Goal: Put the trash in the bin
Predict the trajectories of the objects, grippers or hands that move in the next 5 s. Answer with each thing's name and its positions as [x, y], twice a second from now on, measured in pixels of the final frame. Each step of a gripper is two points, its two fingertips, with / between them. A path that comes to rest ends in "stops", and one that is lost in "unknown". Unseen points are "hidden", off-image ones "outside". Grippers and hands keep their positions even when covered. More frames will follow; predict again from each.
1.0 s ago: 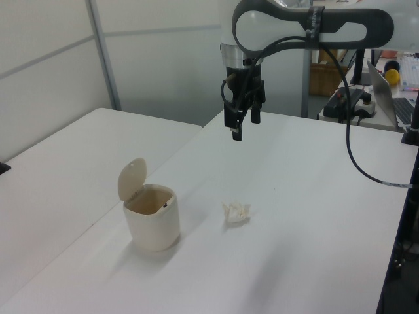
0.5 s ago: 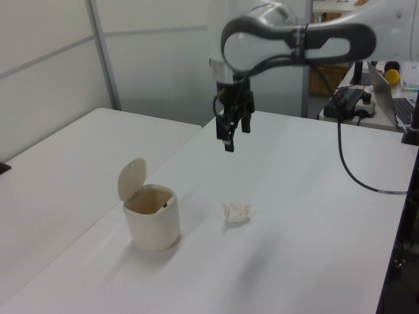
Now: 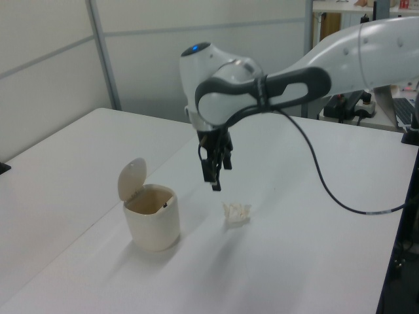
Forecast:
crumpled white paper: [236, 213] [236, 212] [236, 213] [239, 213] [240, 214] [240, 214] [238, 215] [228, 198] [193, 178] [158, 179] [151, 211]
gripper: [228, 168]/[218, 188] [222, 197]/[214, 217] [223, 208]/[218, 219] [229, 202]/[225, 211] [238, 193]/[229, 211] [237, 201]/[230, 216] [232, 209]/[231, 212] [227, 195]/[227, 195] [189, 166]/[189, 167] [151, 161]/[149, 163] [156, 166]/[146, 177]

